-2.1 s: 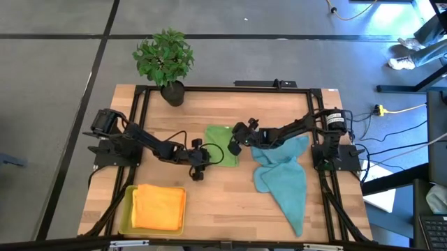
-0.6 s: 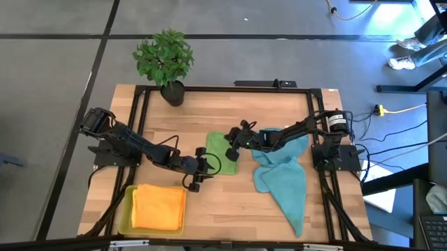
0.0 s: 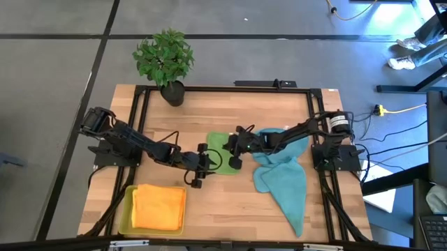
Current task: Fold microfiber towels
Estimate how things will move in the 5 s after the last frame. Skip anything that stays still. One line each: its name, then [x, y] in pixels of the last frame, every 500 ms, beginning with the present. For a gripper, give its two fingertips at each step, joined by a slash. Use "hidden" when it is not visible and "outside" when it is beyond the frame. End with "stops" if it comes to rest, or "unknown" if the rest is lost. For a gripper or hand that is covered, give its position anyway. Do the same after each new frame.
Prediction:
robot's left gripper: [217, 165]/[216, 172] [213, 167]/[211, 175] [208, 171]/[205, 179] [208, 170]/[204, 177] [205, 180]/[200, 188] [214, 169]/[210, 177] [212, 170]/[209, 178] [210, 168]/[207, 176] [210, 164]/[207, 174] stops
robot's right gripper: [222, 149]/[223, 147] [230, 172]/[229, 170] [234, 183]/[233, 172] [238, 180]/[237, 169] [238, 179]/[237, 169] [235, 180]/[234, 169] [235, 179]/[234, 168] stops

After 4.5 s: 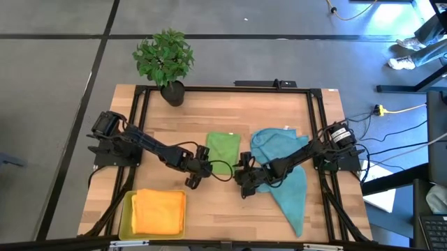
green microfiber towel: [222, 153] [222, 153] [222, 153] [222, 154] [222, 154] [221, 156] [219, 157] [219, 161] [215, 162] [212, 160] [211, 165]
robot's left gripper: [209, 164]/[205, 173] [207, 164]/[204, 174] [207, 164]/[203, 173] [207, 166]/[205, 171] [207, 168]/[206, 169] [205, 169]/[205, 169] [203, 171]/[203, 171] [202, 175]/[202, 175] [201, 176]/[201, 176] [195, 169]/[195, 169] [192, 180]/[192, 180]
robot's right gripper: [234, 176]/[233, 166] [234, 176]/[234, 166] [235, 175]/[234, 165] [235, 174]/[234, 166] [234, 174]/[234, 171] [232, 175]/[232, 174] [232, 175]/[232, 175] [229, 180]/[229, 180] [226, 182]/[226, 182] [220, 172]/[220, 172] [223, 183]/[223, 183]

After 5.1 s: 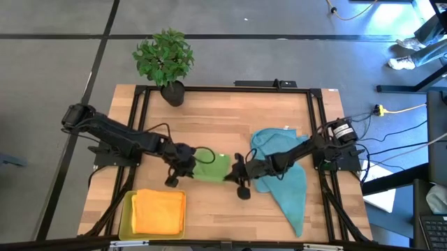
green microfiber towel: [211, 166] [212, 160] [211, 160] [209, 160] [210, 153] [210, 161] [208, 169] [205, 167] [202, 159] [200, 154] [199, 151]
robot's left gripper: [193, 177]/[193, 177] [196, 159]/[196, 159] [191, 181]/[191, 181] [194, 156]/[194, 156] [196, 150]/[196, 150] [195, 168]/[195, 168] [192, 172]/[192, 172] [191, 170]/[191, 170] [190, 150]/[190, 150] [188, 146]/[188, 146] [188, 143]/[188, 145]
robot's right gripper: [223, 179]/[223, 179] [222, 166]/[222, 166] [224, 185]/[224, 185] [223, 164]/[223, 163] [226, 149]/[226, 149] [226, 172]/[226, 172] [221, 176]/[221, 175] [219, 174]/[219, 174] [219, 155]/[219, 155] [212, 151]/[214, 147] [213, 147]/[215, 142]

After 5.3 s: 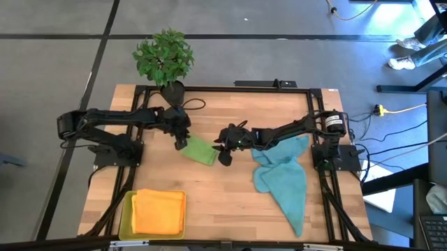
robot's left gripper: [189, 134]/[190, 137] [197, 139]/[197, 143] [200, 147]/[199, 152] [196, 140]/[196, 144] [193, 137]/[194, 140] [192, 136]/[193, 139] [193, 136]/[194, 140] [196, 137]/[197, 141] [198, 140]/[198, 144] [198, 141]/[199, 145] [201, 150]/[200, 154]
robot's right gripper: [212, 148]/[214, 142] [210, 150]/[212, 144] [205, 150]/[206, 144] [207, 150]/[208, 144] [208, 146]/[210, 143] [209, 146]/[210, 143] [209, 146]/[211, 143] [210, 147]/[211, 143] [210, 147]/[211, 143] [209, 147]/[211, 143] [206, 158]/[206, 152]

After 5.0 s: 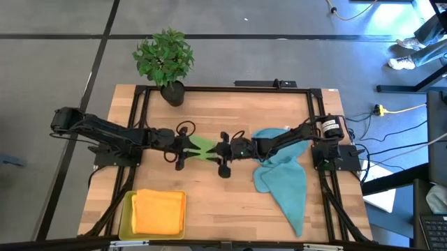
robot's left gripper: [201, 150]/[200, 154] [197, 146]/[197, 150] [192, 148]/[191, 153] [189, 147]/[188, 152] [188, 147]/[188, 152] [188, 149]/[188, 154] [189, 155]/[187, 162] [189, 150]/[188, 158] [188, 146]/[187, 154] [188, 144]/[187, 154] [186, 141]/[185, 148]

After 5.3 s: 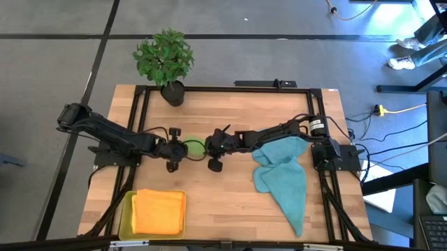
green microfiber towel: [195, 146] [180, 160] [171, 193] [166, 208] [159, 220] [150, 226] [149, 226] [152, 226] stops
robot's left gripper: [185, 148]/[185, 148] [171, 158]/[171, 158] [152, 196]/[152, 196] [144, 213]/[144, 213] [138, 226]/[138, 226] [136, 226]/[136, 226] [132, 224]/[132, 224] [140, 228]/[140, 228] [141, 235]/[141, 235] [144, 224]/[144, 224] [141, 228]/[141, 228]
robot's right gripper: [204, 153]/[204, 153] [192, 168]/[192, 167] [183, 189]/[183, 188] [180, 202]/[180, 201] [174, 215]/[173, 215] [173, 215]/[172, 213] [175, 213]/[171, 203] [179, 223]/[173, 213] [181, 218]/[175, 205] [181, 208]/[177, 195] [184, 205]/[179, 192]

